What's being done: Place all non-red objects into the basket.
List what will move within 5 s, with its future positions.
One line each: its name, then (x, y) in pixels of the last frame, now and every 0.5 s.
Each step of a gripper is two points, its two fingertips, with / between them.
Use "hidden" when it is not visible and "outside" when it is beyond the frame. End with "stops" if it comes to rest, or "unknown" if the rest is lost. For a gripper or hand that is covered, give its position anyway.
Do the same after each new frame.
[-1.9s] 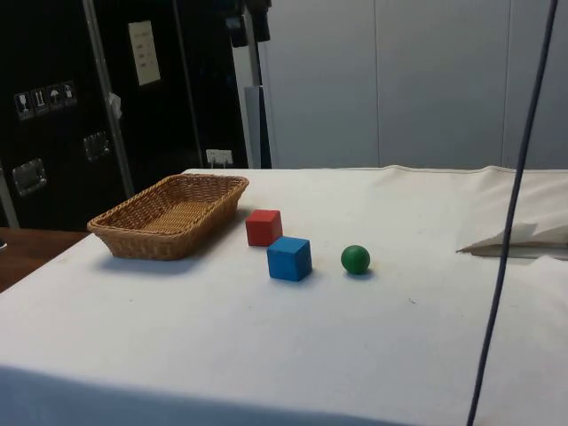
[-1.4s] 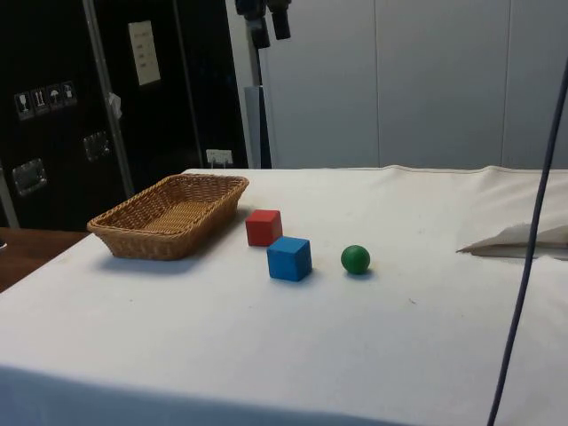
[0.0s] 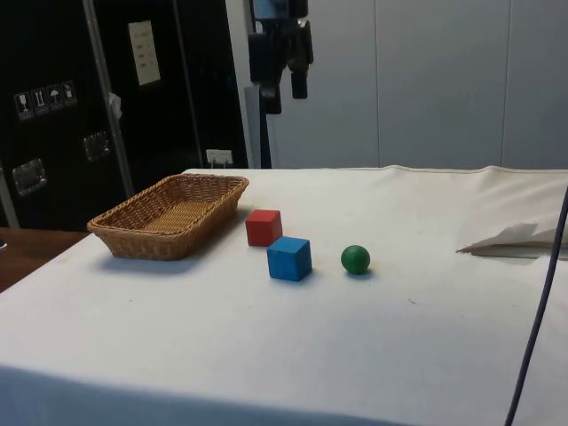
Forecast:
robot gripper: (273, 112)/(300, 97) (268, 145)/(296, 126) (264, 179)/(291, 157) (266, 200)/(290, 177) (268, 218)/(291, 196) (268, 235)/(293, 213) (271, 250)/(295, 228) (274, 263)/(296, 240) (274, 272)/(296, 248) stops

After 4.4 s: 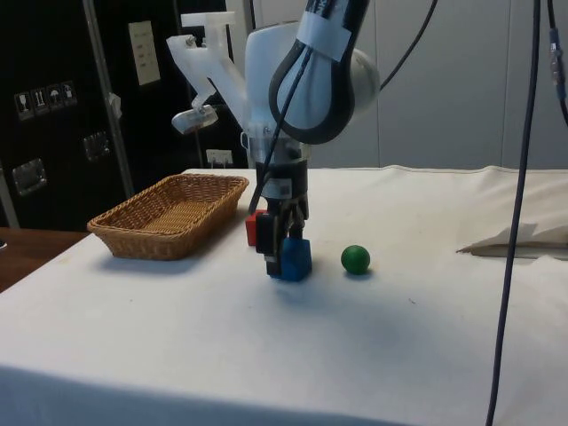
blue cube: (289, 258) (289, 258) (281, 244) (269, 227) (239, 198) (212, 181) (191, 181) (176, 185) (174, 205) (176, 223) (176, 223)
robot gripper: (273, 272)/(296, 248) (276, 273)/(294, 253) (268, 260)/(286, 240) (256, 242)/(274, 223) (226, 212)/(245, 195) (198, 194)/(219, 179) (178, 193)/(199, 178) (163, 198)/(184, 183) (160, 213)/(182, 197) (160, 228)/(185, 210) (156, 218)/(188, 197)

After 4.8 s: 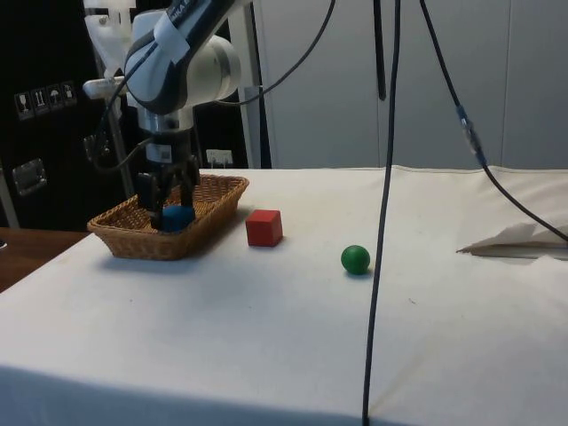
robot gripper: (157, 228)/(188, 206) (154, 198)/(186, 180) (165, 175)/(197, 161) (192, 161)/(223, 147) (217, 151)/(246, 139) (241, 141)/(266, 129) (263, 137)/(285, 126) (283, 143)/(303, 131) (305, 151)/(322, 138) (330, 171)/(342, 155) (340, 193)/(350, 175)

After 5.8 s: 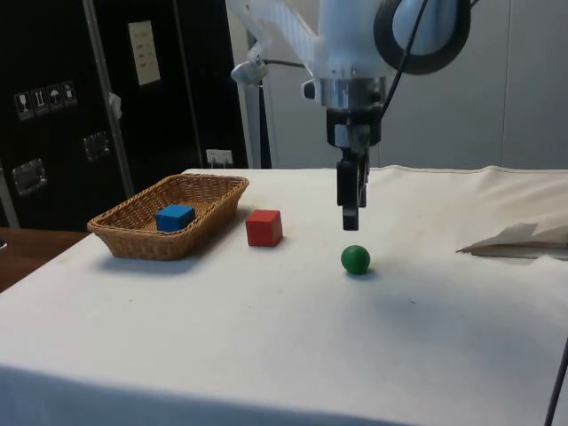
green ball: (355, 259) (355, 259) (355, 259) (356, 258) (359, 252) (355, 236) (341, 202) (323, 166) (300, 132) (280, 120) (256, 133)
robot gripper: (351, 228)/(359, 206) (352, 244)/(360, 220) (354, 260)/(361, 233) (354, 269)/(361, 245) (355, 267)/(360, 252) (350, 251)/(356, 236) (335, 217)/(342, 203) (315, 179)/(324, 167) (292, 144)/(302, 134) (273, 131)/(284, 121) (249, 144)/(261, 134)

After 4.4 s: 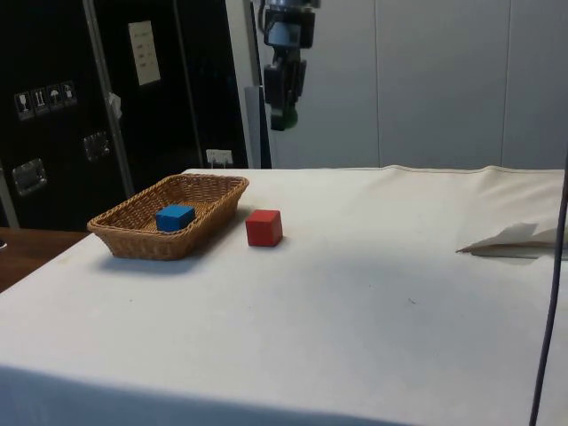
green ball: (285, 117) (261, 130) (238, 145) (216, 161) (212, 179) (207, 198) (205, 209) stops
robot gripper: (278, 129)/(288, 119) (254, 141)/(265, 131) (231, 155)/(242, 146) (209, 171)/(221, 161) (203, 183)/(219, 171) (198, 194)/(217, 182) (196, 193)/(218, 181) (201, 175)/(223, 164) (205, 156)/(228, 146) (219, 150)/(241, 140) (233, 143)/(253, 134)

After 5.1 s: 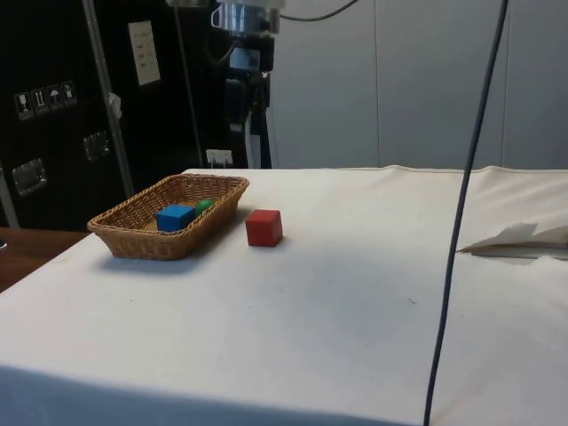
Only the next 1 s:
robot gripper: (236, 142)/(256, 132) (242, 150)/(260, 139) (249, 158)/(264, 145)

